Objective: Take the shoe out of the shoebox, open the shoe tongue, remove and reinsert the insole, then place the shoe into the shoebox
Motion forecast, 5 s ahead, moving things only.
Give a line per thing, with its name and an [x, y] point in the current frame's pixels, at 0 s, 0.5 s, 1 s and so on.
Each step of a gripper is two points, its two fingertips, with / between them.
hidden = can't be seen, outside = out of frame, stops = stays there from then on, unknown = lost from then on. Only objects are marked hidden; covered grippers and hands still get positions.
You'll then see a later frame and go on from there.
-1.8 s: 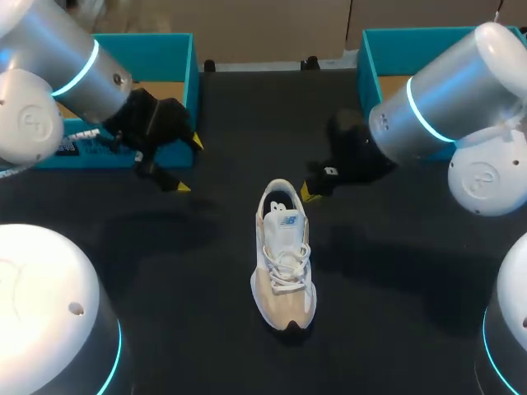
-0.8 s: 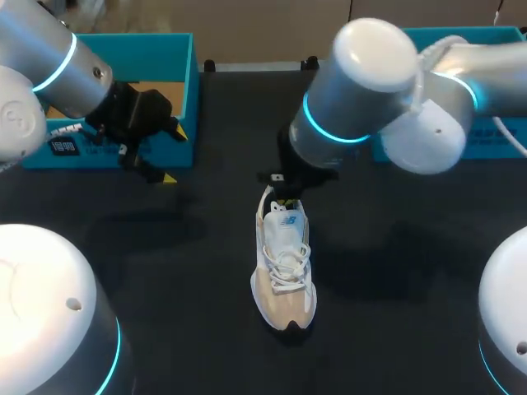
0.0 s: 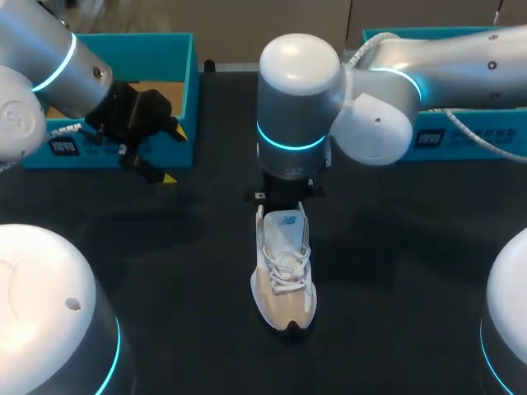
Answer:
robot's right gripper: [279, 223]/[279, 223] [282, 224]/[282, 224] [278, 217]/[278, 217] [277, 210]/[277, 210] [286, 210]/[286, 210] [277, 222]/[277, 222] [277, 231]/[277, 231] [284, 224]/[284, 224] [281, 228]/[281, 228] [275, 228]/[275, 228] [276, 219]/[276, 219]

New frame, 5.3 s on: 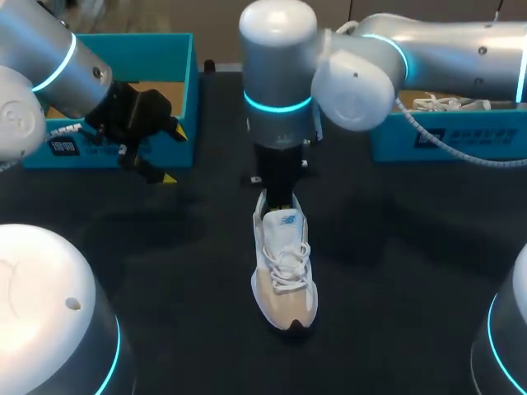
robot's right gripper: [279, 215]/[279, 215] [281, 226]/[281, 226] [268, 232]/[293, 229] [258, 233]/[302, 229] [260, 229]/[304, 224] [260, 223]/[307, 218] [264, 235]/[306, 232] [279, 237]/[293, 236] [275, 234]/[290, 233] [273, 229]/[289, 227] [273, 222]/[290, 219]

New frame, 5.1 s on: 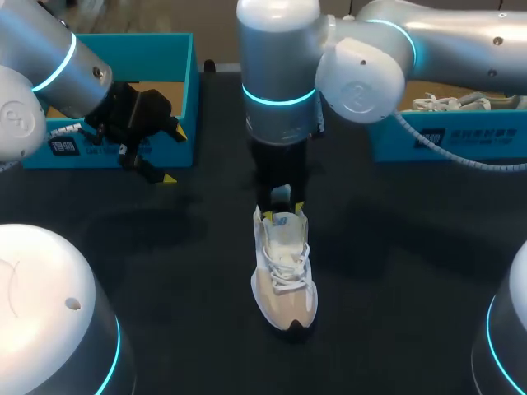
white and beige sneaker: [284, 258] [284, 258] [284, 258] [284, 258] [284, 258] [286, 257] [298, 252] [296, 237] [291, 214] [302, 184] [306, 166]
robot's right gripper: [272, 219]/[291, 214] [270, 198]/[286, 184] [261, 200]/[280, 166] [265, 201]/[283, 166] [273, 204]/[283, 167] [278, 211]/[283, 175] [282, 199]/[283, 190] [280, 191]/[280, 187] [279, 156]/[279, 152] [289, 119]/[290, 114] [292, 102]/[293, 97]

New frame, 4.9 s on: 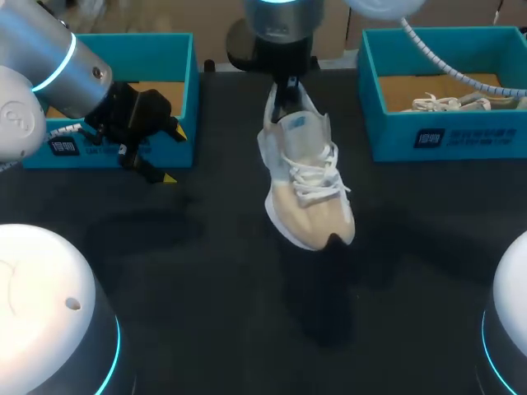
white and beige sneaker: [306, 166] [308, 163] [344, 124] [381, 102] [384, 102] [410, 79] [449, 53] [465, 47] [466, 44] [478, 35] [490, 25]
robot's right gripper: [292, 102]/[292, 97] [292, 102]/[293, 97] [330, 68]/[331, 64] [367, 49]/[368, 45] [368, 51]/[369, 46] [401, 27]/[402, 22] [441, 6]/[442, 2] [451, 2]/outside outside outside outside

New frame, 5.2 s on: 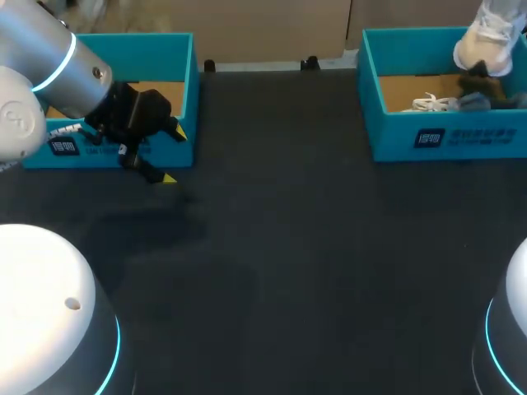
white and beige sneaker: [495, 21] [473, 22] [466, 20] [461, 18] [456, 27] [451, 50] [447, 66] [445, 76] [444, 80] stops
robot's right gripper: outside outside outside outside [523, 18]/outside [516, 40]/[521, 40] [509, 57]/[514, 57] [507, 67]/[511, 67] [506, 73]/[510, 73] [504, 76]/[508, 76] [498, 75]/[511, 75]

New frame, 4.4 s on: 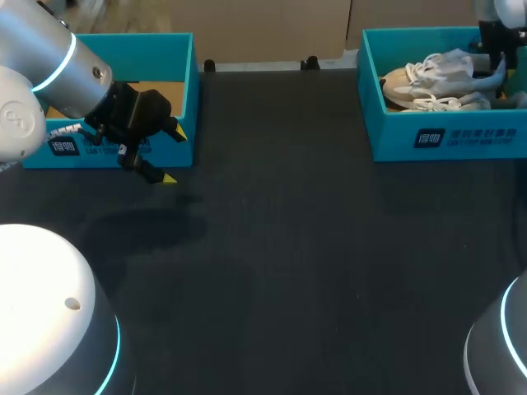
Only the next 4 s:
robot's left gripper: [182, 142]/[173, 180] [182, 142]/[173, 180] [182, 142]/[173, 180] [182, 142]/[173, 180] [177, 133]/[174, 171] [156, 117]/[171, 147] [137, 106]/[168, 122] [125, 110]/[165, 110] [121, 105]/[162, 101]
robot's right gripper: [504, 76]/[508, 76] [498, 75]/[510, 75] [489, 70]/[518, 71] [485, 66]/[523, 68] [484, 64]/[523, 65] [485, 60]/[525, 60] [483, 65]/[525, 65] [472, 81]/[518, 79] [459, 99]/[506, 96]

